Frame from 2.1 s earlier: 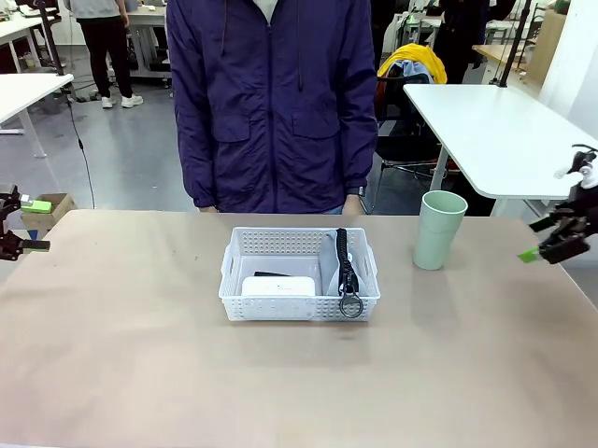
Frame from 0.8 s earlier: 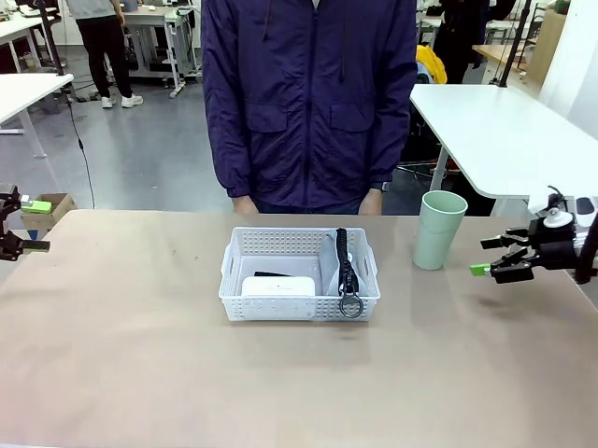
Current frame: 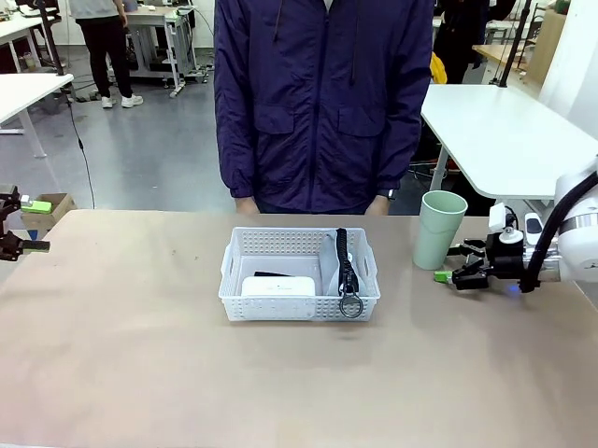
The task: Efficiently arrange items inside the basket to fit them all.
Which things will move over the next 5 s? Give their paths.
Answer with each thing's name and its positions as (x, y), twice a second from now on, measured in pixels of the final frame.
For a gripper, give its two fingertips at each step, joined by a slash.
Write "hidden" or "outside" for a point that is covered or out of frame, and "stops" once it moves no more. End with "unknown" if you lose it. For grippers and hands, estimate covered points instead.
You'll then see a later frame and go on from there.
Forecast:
light green plastic cup: (438, 230) (438, 230) (438, 230) (438, 230) (438, 230) (436, 231) (445, 224) (460, 203) (459, 210) (421, 193) (314, 193)
robot's right gripper: (443, 254)/(436, 276) (435, 245)/(427, 265) (431, 237)/(424, 256) (433, 224)/(426, 243) (432, 215)/(427, 231) (427, 222)/(425, 229) (434, 214)/(434, 216) (444, 193)/(452, 207) (444, 196)/(457, 220) (405, 180)/(415, 205) (290, 180)/(300, 206)

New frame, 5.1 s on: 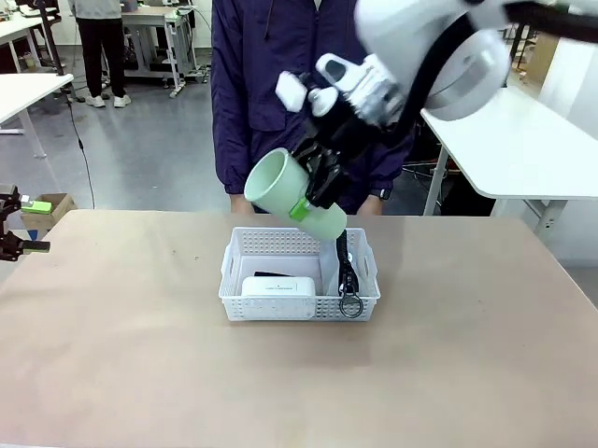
light green plastic cup: (292, 193) (292, 226) (289, 243) (288, 250) (289, 249) (290, 249) (281, 256) (276, 261) stops
robot's right gripper: (283, 188)/(292, 214) (282, 225)/(290, 250) (278, 234)/(283, 257) (277, 245)/(280, 265) (281, 244)/(281, 263) (282, 241)/(281, 261) (285, 239)/(285, 261) (284, 232)/(283, 254) (337, 193)/(330, 206) (460, 237)/(460, 222) (496, 276)/(495, 236)

